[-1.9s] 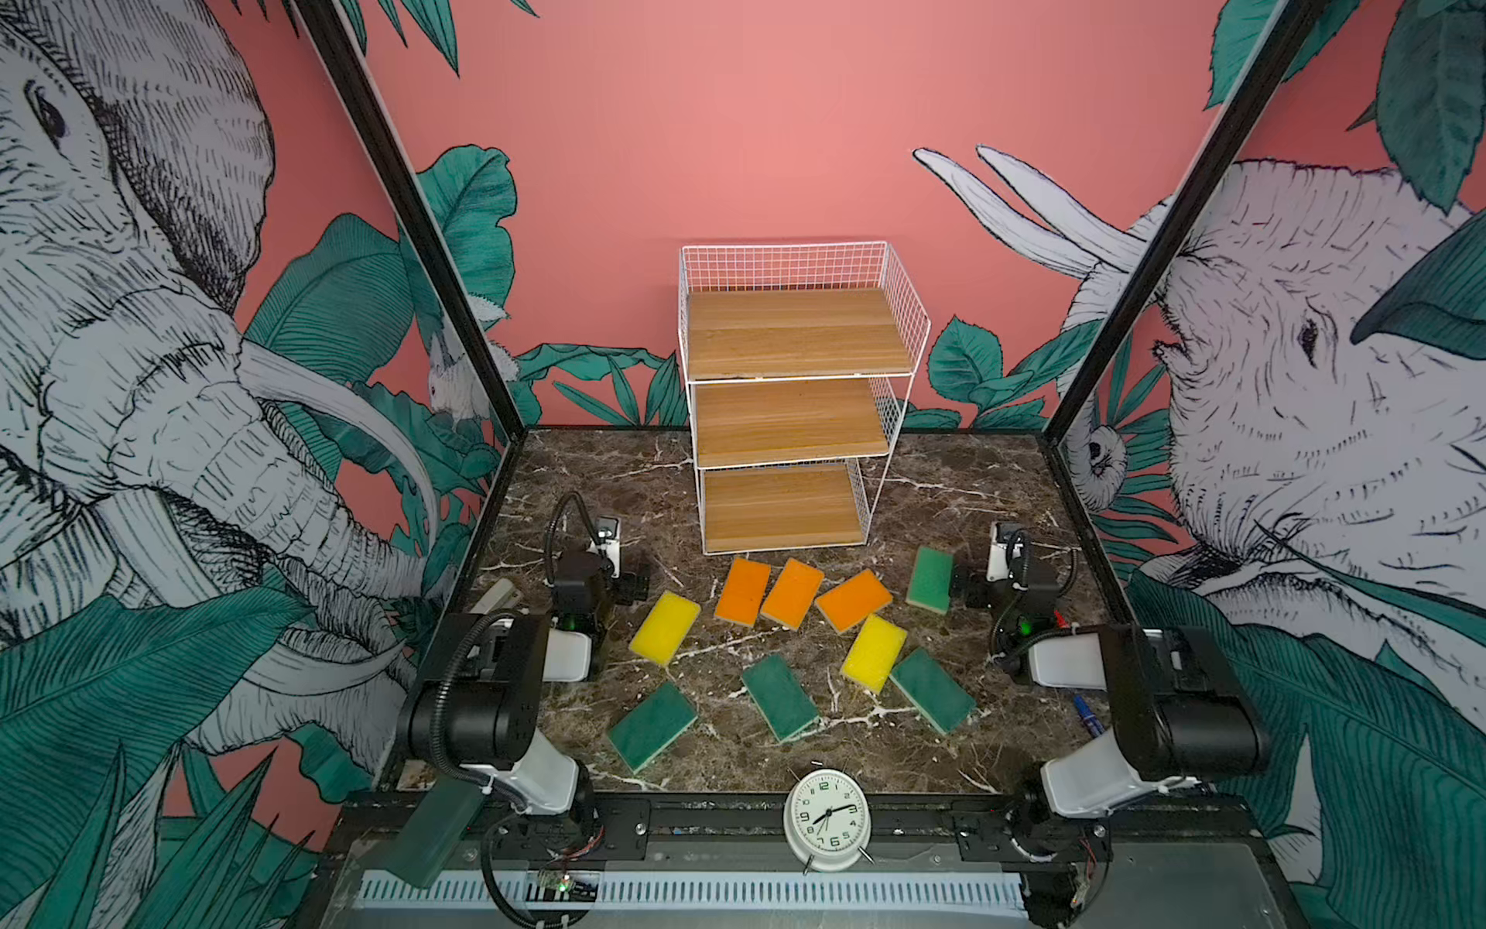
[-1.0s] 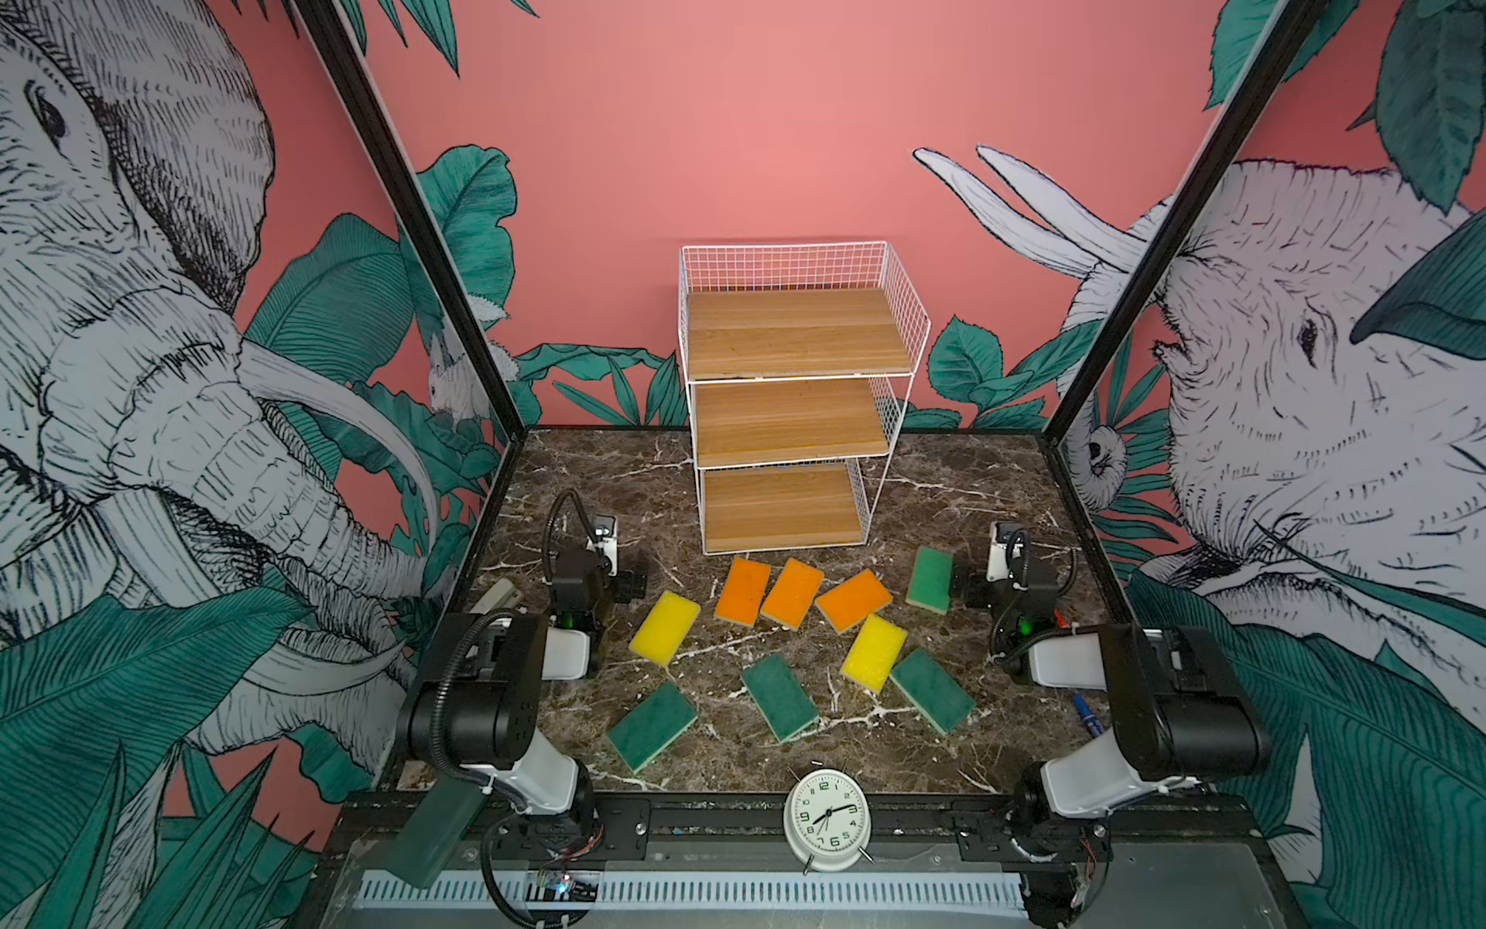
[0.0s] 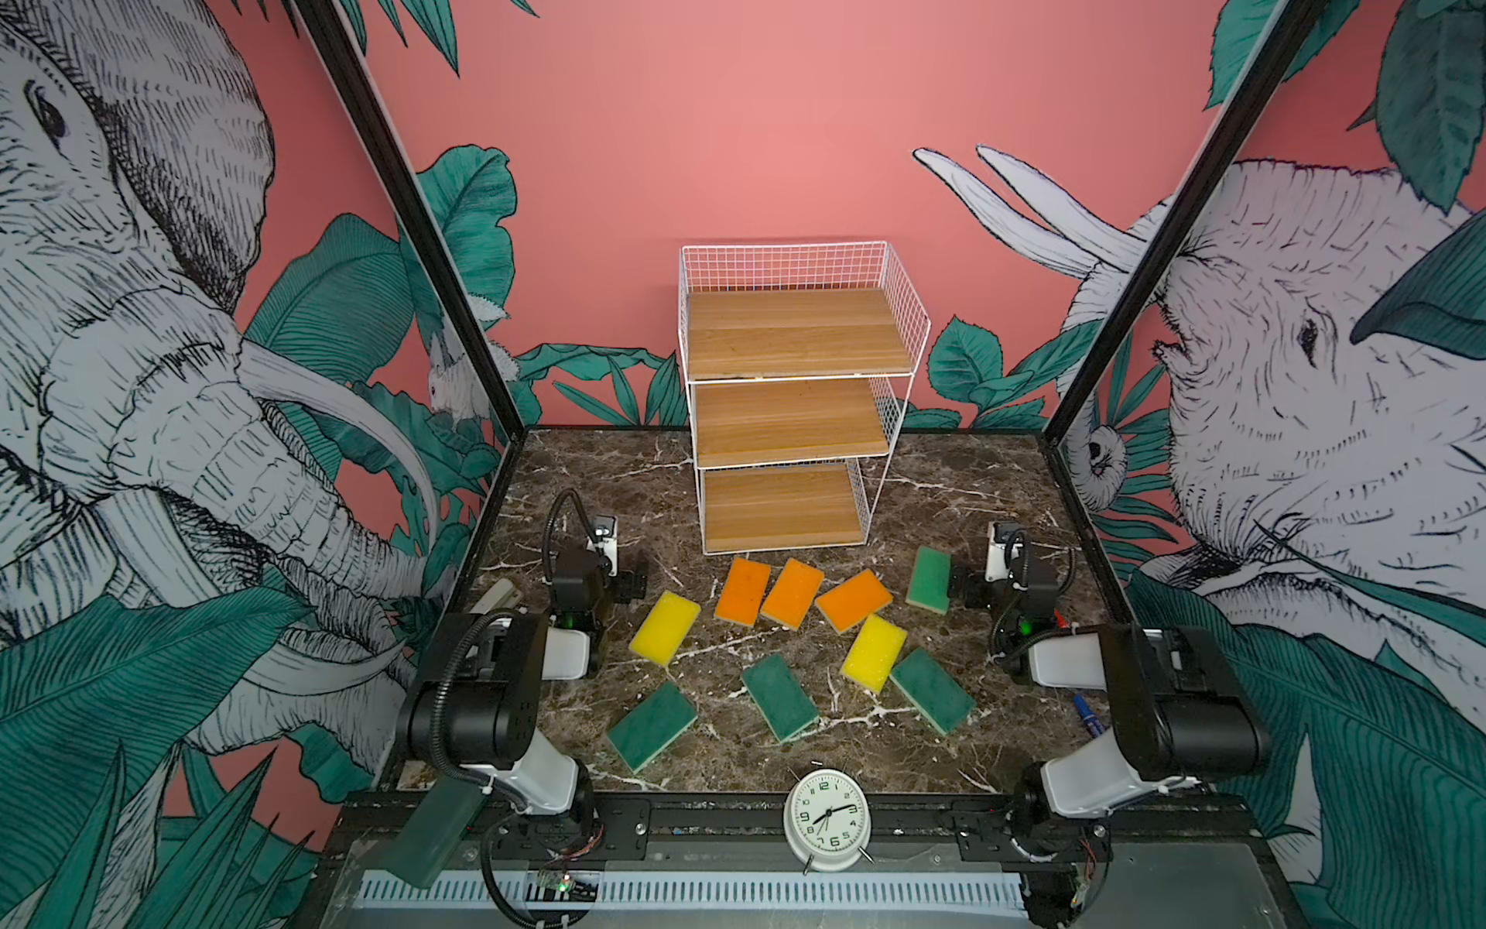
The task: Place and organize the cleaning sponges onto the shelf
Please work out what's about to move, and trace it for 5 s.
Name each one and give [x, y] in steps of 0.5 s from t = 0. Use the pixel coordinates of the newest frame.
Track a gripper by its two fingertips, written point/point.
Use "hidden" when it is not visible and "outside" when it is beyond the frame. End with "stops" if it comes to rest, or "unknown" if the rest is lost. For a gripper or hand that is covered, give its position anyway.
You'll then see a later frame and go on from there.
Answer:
left gripper: [585, 546]/[622, 546] [573, 532]/[615, 532] [554, 534]/[596, 534] [581, 546]/[623, 550] [643, 561]/[685, 572] [699, 571]/[742, 589] [721, 579]/[764, 599] stops
right gripper: [982, 553]/[1022, 553] [994, 536]/[1033, 536] [1017, 521]/[1058, 521] [997, 530]/[1038, 528] [976, 533]/[1018, 529] [976, 538]/[1017, 533] stops

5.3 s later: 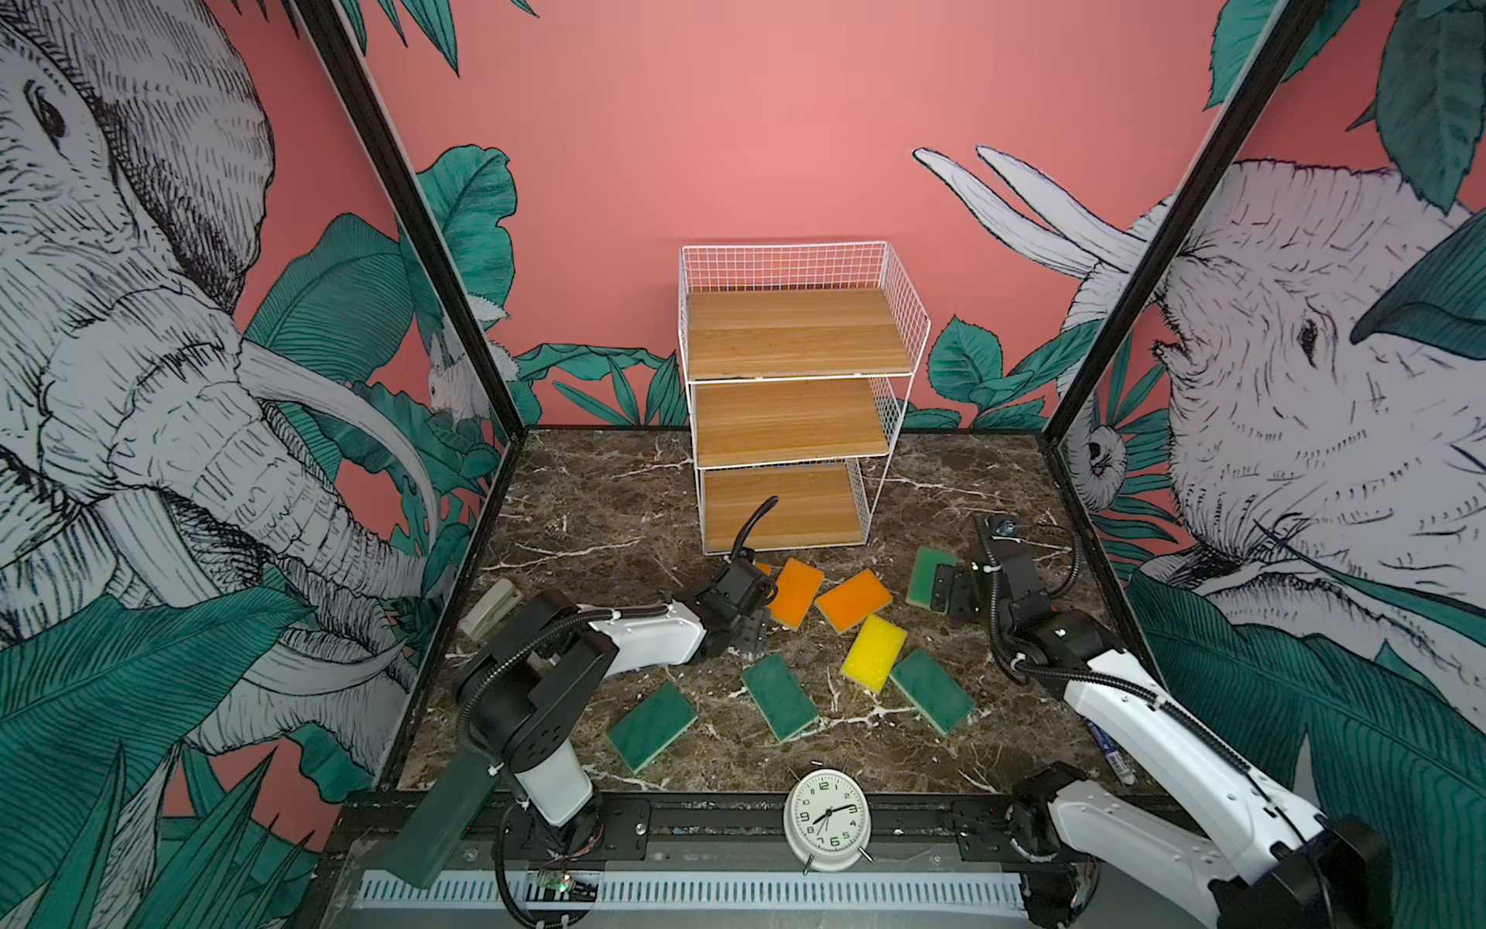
orange sponge: [745, 590] [743, 584] [743, 556] [749, 496] [749, 421] [757, 345] [752, 299] [744, 294] [738, 293] [727, 294] hidden
left gripper: [727, 583]/[766, 597] [723, 578]/[762, 592] [720, 553]/[760, 567] [722, 498]/[765, 512] [718, 429]/[768, 445] [725, 357]/[780, 371] [722, 313]/[780, 320] [716, 306]/[770, 311] [712, 304]/[764, 307] [703, 306]/[754, 307] [702, 316]/[753, 316]

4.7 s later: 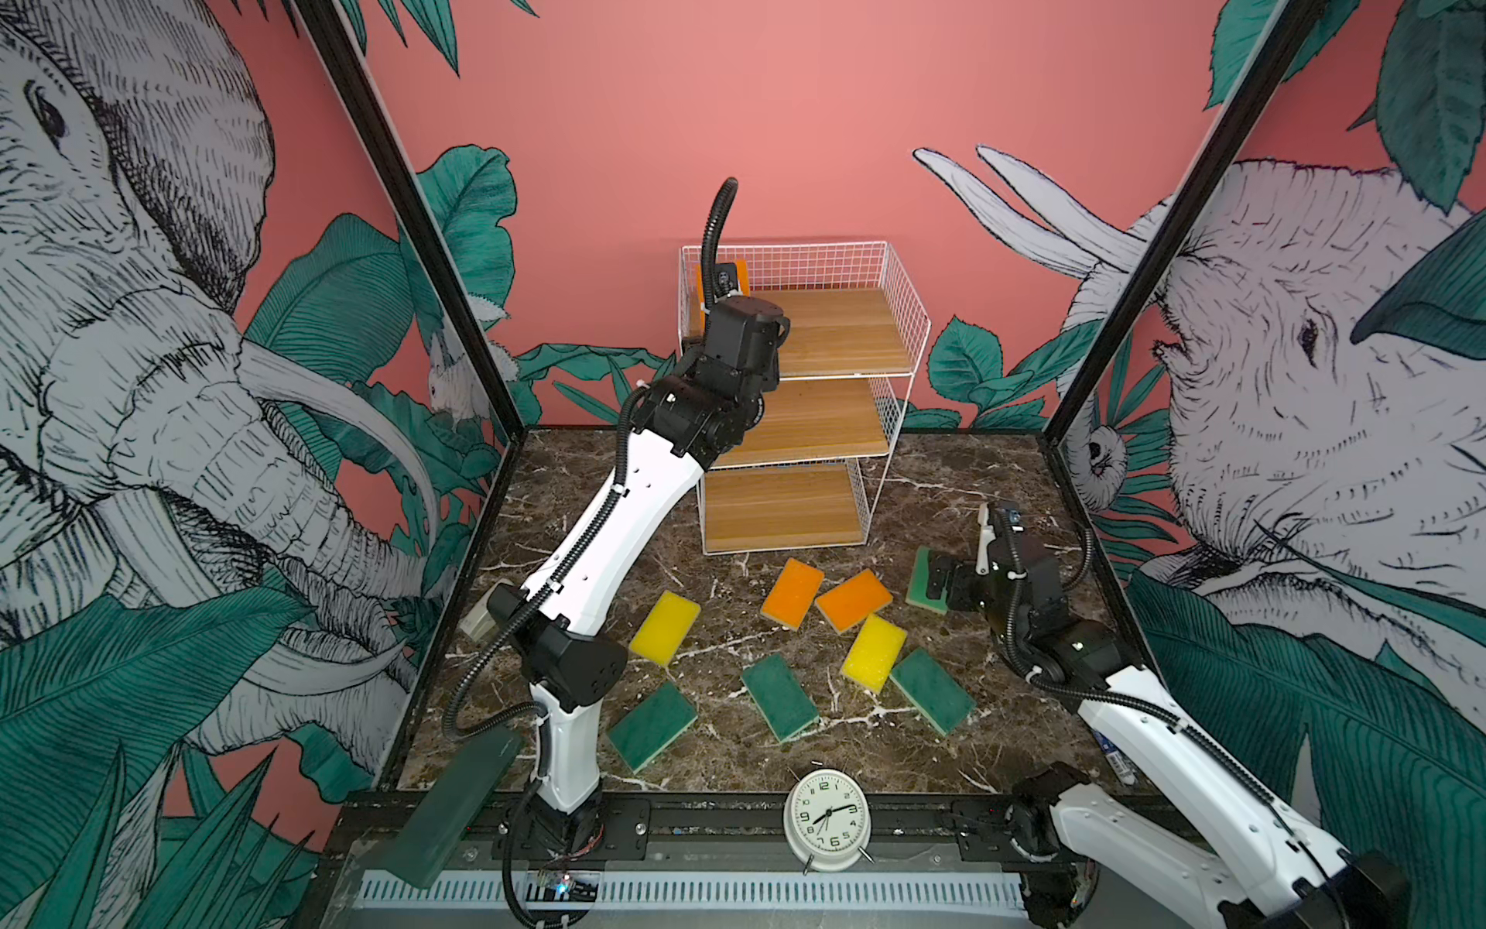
left gripper: [699, 307]/[750, 307] [703, 321]/[755, 321] [703, 322]/[756, 322] [701, 323]/[759, 323] [698, 323]/[761, 323] [693, 323]/[758, 323] [688, 321]/[753, 324] [654, 355]/[716, 362] [630, 448]/[685, 459] [632, 509]/[681, 522] [637, 523]/[683, 537]
right gripper: [973, 539]/[1015, 534] [973, 539]/[1015, 534] [973, 539]/[1015, 534] [974, 540]/[1016, 535] [975, 541]/[1017, 536] [978, 541]/[1019, 537] [979, 543]/[1021, 538] [978, 543]/[1020, 539] [972, 545]/[1014, 540] [942, 551]/[983, 542] [893, 563]/[932, 550]

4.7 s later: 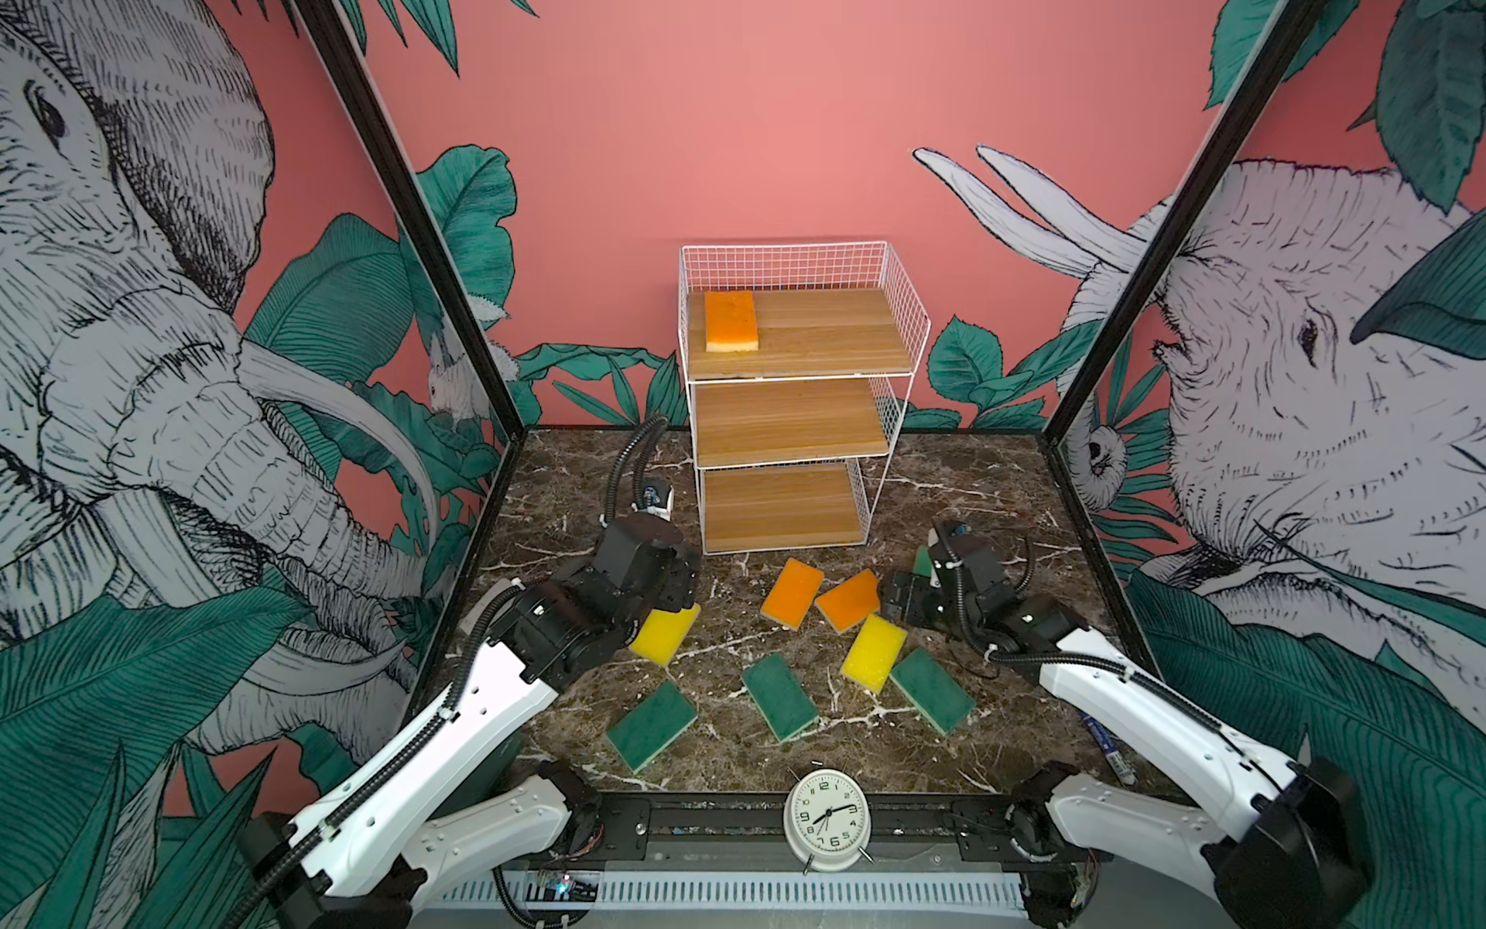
yellow sponge: [873, 653] [873, 654] [873, 656] [877, 656] [888, 653] [896, 655] stops
right gripper: [920, 555]/[959, 543] [870, 570]/[908, 555] [840, 582]/[878, 566] [846, 587]/[883, 570] [859, 585]/[894, 566] [862, 581]/[897, 562] [841, 580]/[873, 558] [821, 576]/[851, 552] [805, 574]/[835, 548] [812, 576]/[842, 551] [821, 576]/[852, 550]

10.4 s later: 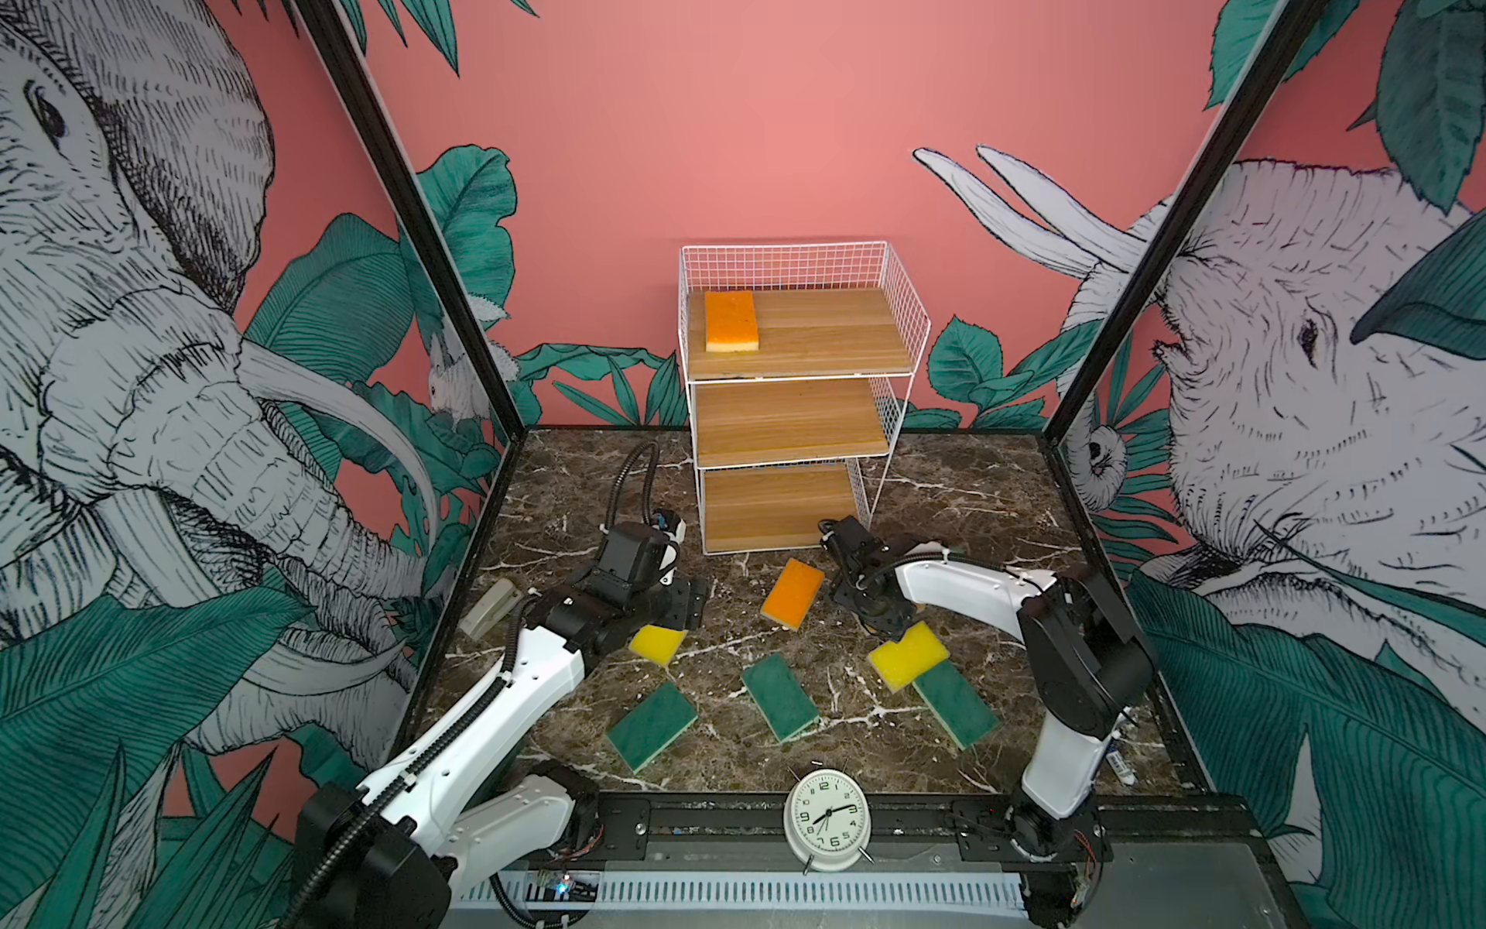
orange sponge: hidden [889, 599] [892, 599] [894, 597] hidden hidden [840, 504] [823, 392] [815, 341] [811, 326] [807, 325]
left gripper: [648, 541]/[692, 555] [657, 543]/[699, 560] [662, 543]/[703, 560] [663, 542]/[705, 558] [654, 532]/[699, 548] [638, 519]/[685, 536] [613, 504]/[662, 520] [607, 494]/[658, 511] [615, 483]/[666, 499] [622, 477]/[673, 493] [625, 474]/[676, 491]
right gripper: [836, 578]/[866, 553] [833, 578]/[864, 553] [833, 578]/[864, 553] [840, 573]/[871, 548] [859, 560]/[892, 537] [859, 553]/[899, 534] [822, 520]/[875, 509] [803, 408]/[858, 396] [794, 356]/[848, 346] [790, 339]/[842, 331] [786, 336]/[837, 328]

